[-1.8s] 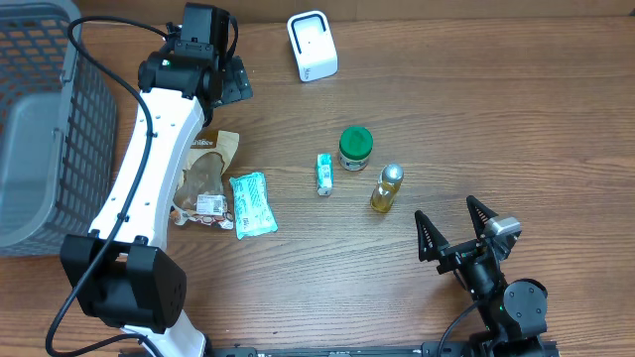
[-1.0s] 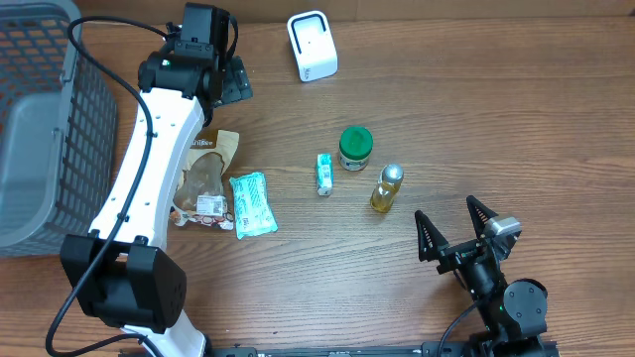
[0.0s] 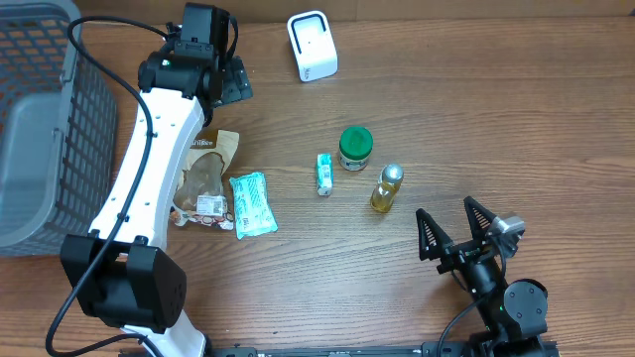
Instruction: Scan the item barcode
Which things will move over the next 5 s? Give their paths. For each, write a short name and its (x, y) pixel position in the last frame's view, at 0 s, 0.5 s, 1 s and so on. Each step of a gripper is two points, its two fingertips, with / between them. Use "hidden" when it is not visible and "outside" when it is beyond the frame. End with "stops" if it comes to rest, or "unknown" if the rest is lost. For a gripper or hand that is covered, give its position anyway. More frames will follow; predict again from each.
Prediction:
robot's right gripper: (423, 211)/(463, 200) (474, 197)/(520, 197) (431, 164)/(484, 181) (410, 158)/(458, 178) (374, 166)/(424, 182) (366, 175)/(414, 189) (377, 174)/(411, 187) (375, 176)/(408, 188) (374, 175)/(412, 188) (379, 177)/(410, 188) (384, 174)/(397, 178)

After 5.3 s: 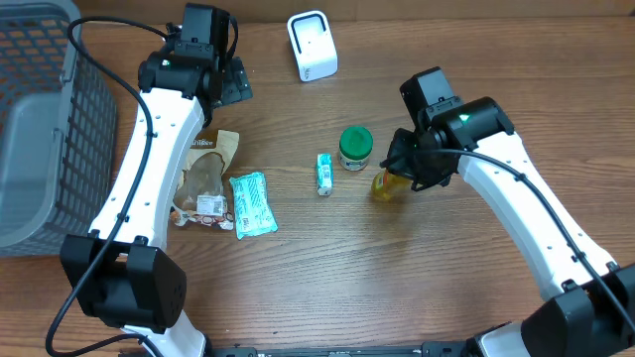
yellow bottle with silver cap: (394, 179) (392, 183) (390, 187) (388, 191) (376, 181) (365, 172) (355, 164) (354, 168) (363, 182) stops
robot's right gripper: (394, 168)/(408, 173) (388, 177)/(404, 180) (382, 176)/(413, 183) (376, 179)/(408, 184) (379, 182)/(406, 187) (387, 174)/(403, 178) (355, 155)/(362, 158) (383, 159)/(385, 165) (384, 169)/(386, 172) stops

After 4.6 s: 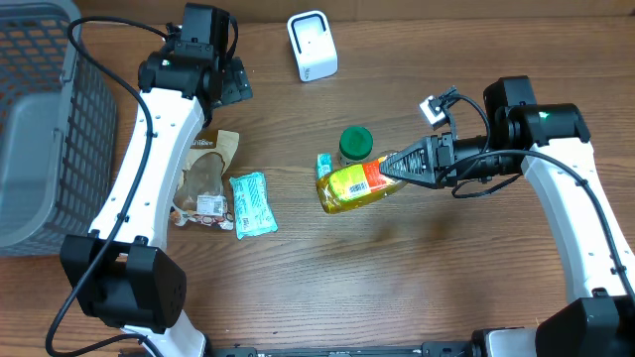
yellow bottle with silver cap: (363, 182) (365, 184) (367, 186) (373, 186) (398, 160) hidden hidden hidden hidden (312, 8) hidden
robot's right gripper: (384, 169)/(386, 172) (384, 169)/(386, 172) (384, 169)/(386, 172) (389, 174)/(394, 176) (410, 159)/(421, 162) (407, 66)/(423, 65) (315, 36)/(326, 26) (302, 24)/(309, 13) (318, 6)/outside (310, 14)/(318, 3) (314, 7)/outside

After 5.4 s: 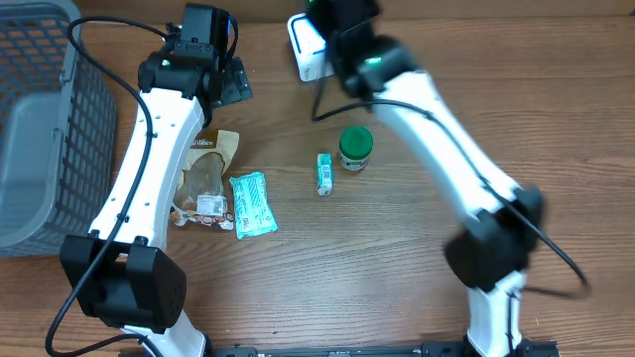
yellow bottle with silver cap: hidden (500, 141) (500, 203) (520, 226) (521, 227) (521, 227) (492, 227) (470, 226) (472, 222) (480, 217) (488, 212)
robot's right gripper: outside (497, 83)/(516, 88) (500, 132)/(521, 141) (495, 153)/(530, 167) (527, 173)/(571, 206) (544, 218)/(563, 243) (480, 207)/(500, 230) (460, 171)/(486, 193) (476, 209)/(476, 209) (441, 245)/(441, 245) (463, 210)/(472, 215)

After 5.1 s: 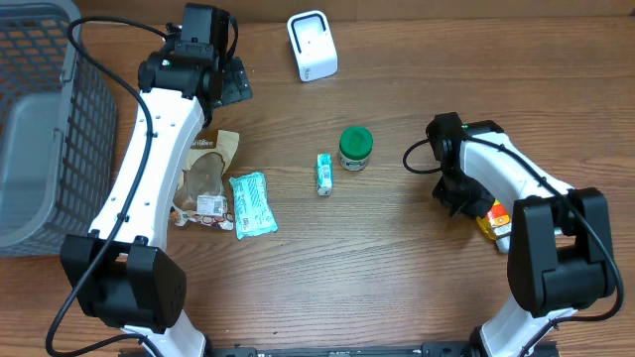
robot's right gripper: (465, 211)/(474, 215) (434, 159)/(456, 166) (338, 157)/(367, 160) (301, 165)/(335, 164) (303, 173)/(339, 171) (304, 173)/(341, 172) (310, 171)/(336, 170) (324, 171)/(324, 171) (333, 175)/(333, 175) (341, 175)/(341, 175) (343, 174)/(343, 174)

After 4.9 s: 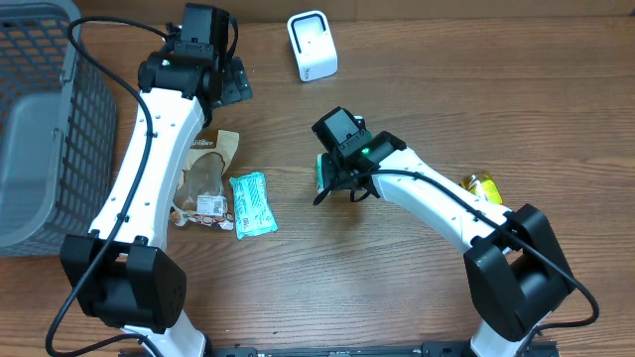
small teal tissue pack: (324, 174) (324, 174) (324, 174) (324, 174) (324, 174) (310, 176) (301, 178) (301, 178) (301, 178) (304, 172) (313, 155)
robot's right gripper: (342, 174)/(342, 174) (343, 174)/(343, 174) (347, 171)/(347, 171) (350, 171)/(350, 171) (340, 175)/(340, 175) (326, 177)/(328, 177) (316, 174)/(333, 176) (305, 173)/(324, 172) (307, 178)/(323, 177) (311, 177)/(317, 176) (316, 166)/(316, 166)

